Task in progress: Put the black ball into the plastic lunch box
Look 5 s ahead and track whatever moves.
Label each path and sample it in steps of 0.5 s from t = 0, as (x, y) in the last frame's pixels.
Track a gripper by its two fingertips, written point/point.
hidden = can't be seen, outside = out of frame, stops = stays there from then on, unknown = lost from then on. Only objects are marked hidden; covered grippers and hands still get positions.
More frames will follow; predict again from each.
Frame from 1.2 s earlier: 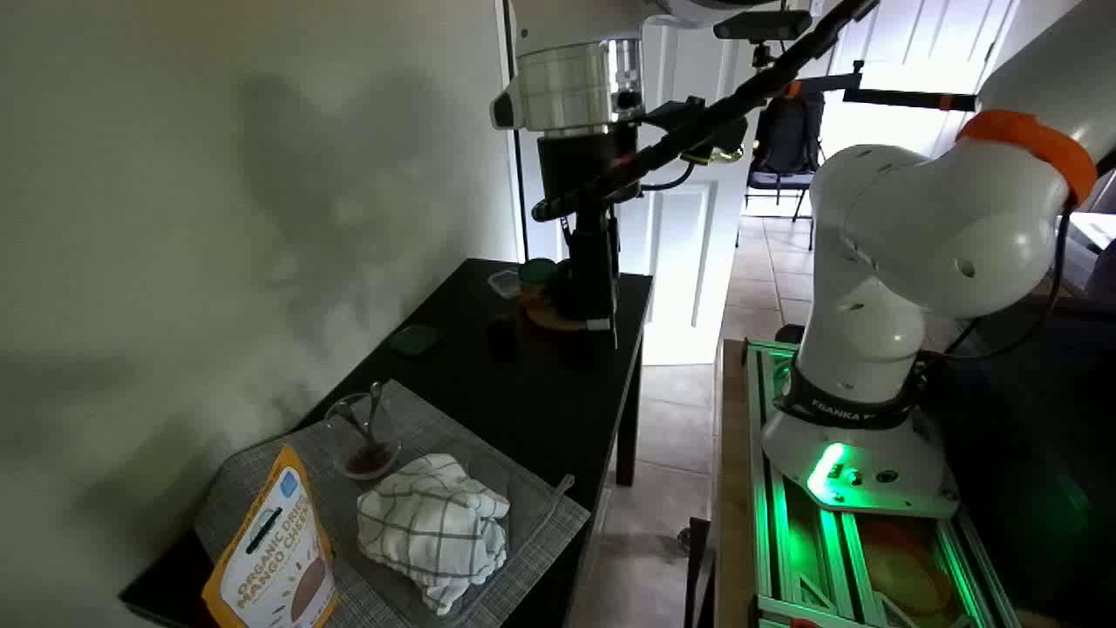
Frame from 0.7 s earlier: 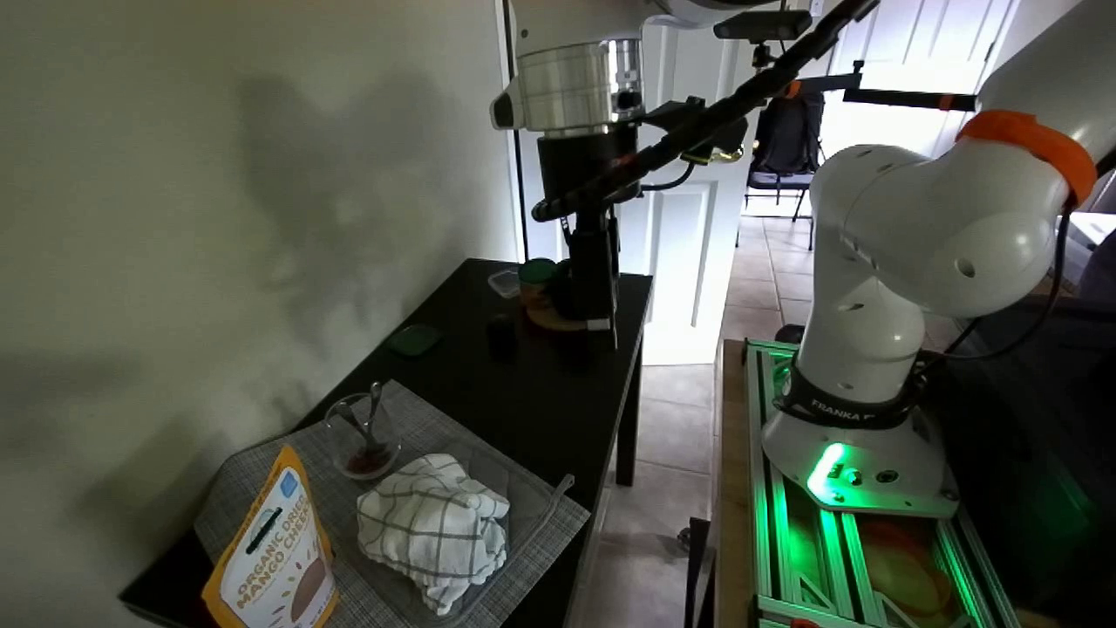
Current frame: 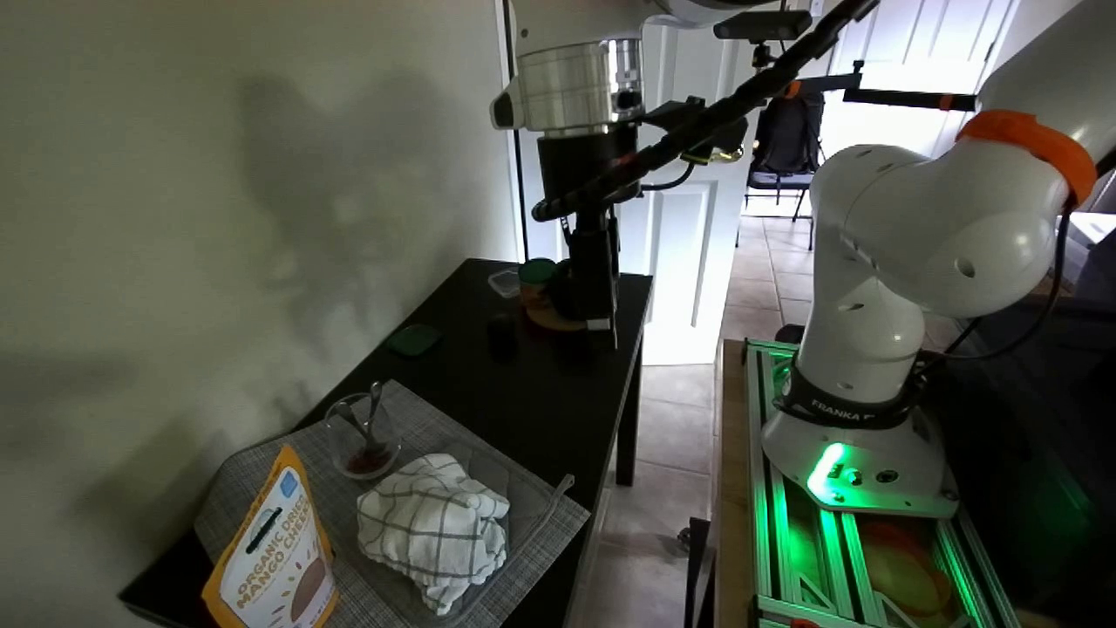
gripper: (606, 305)/(603, 349) (599, 281)/(588, 311) (616, 230)/(595, 256) (623, 215)/(600, 242) (596, 208)/(573, 236) (539, 208)/(521, 236) (528, 213)/(510, 239) (506, 267)/(487, 289) (514, 288)/(497, 310) (510, 296)/(495, 318) (499, 309)/(485, 332)

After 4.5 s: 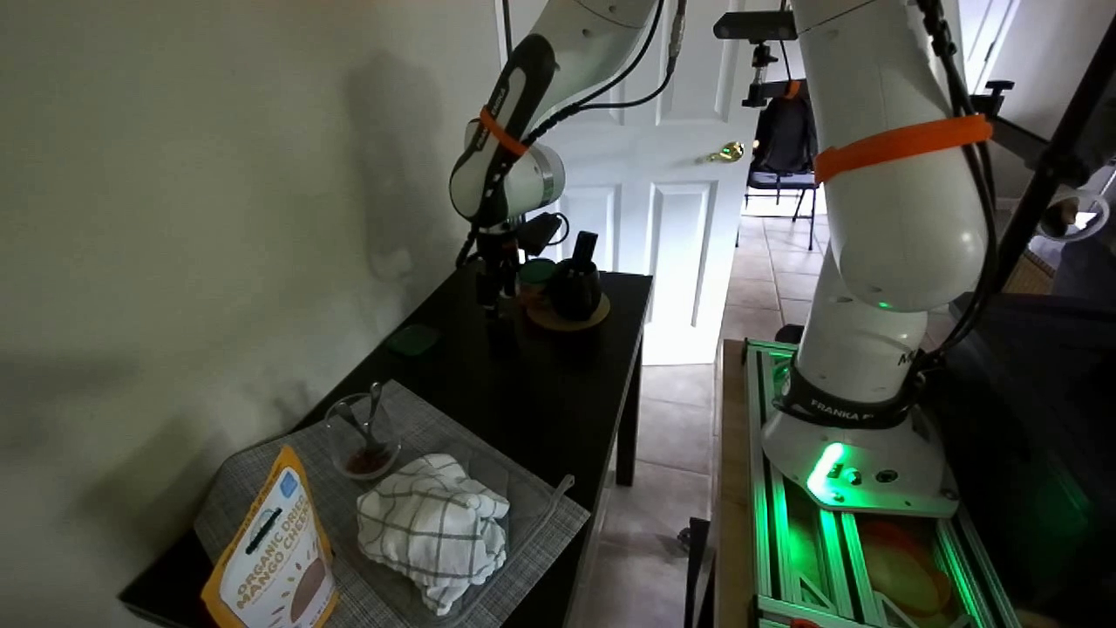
black ball: (502, 326) (502, 326) (500, 326) (497, 323) (507, 278) (519, 232) (517, 221) (502, 218) (496, 228) (499, 254) (504, 281)
gripper: (509, 296)/(494, 318) (499, 309)/(484, 333) (505, 318)/(491, 343) (503, 328)/(496, 341) (503, 267)/(493, 277) (540, 228)/(526, 235) (530, 220)/(513, 223) (511, 216)/(494, 219) (503, 229)/(487, 232) (510, 232)/(485, 237) (511, 227)/(478, 235)

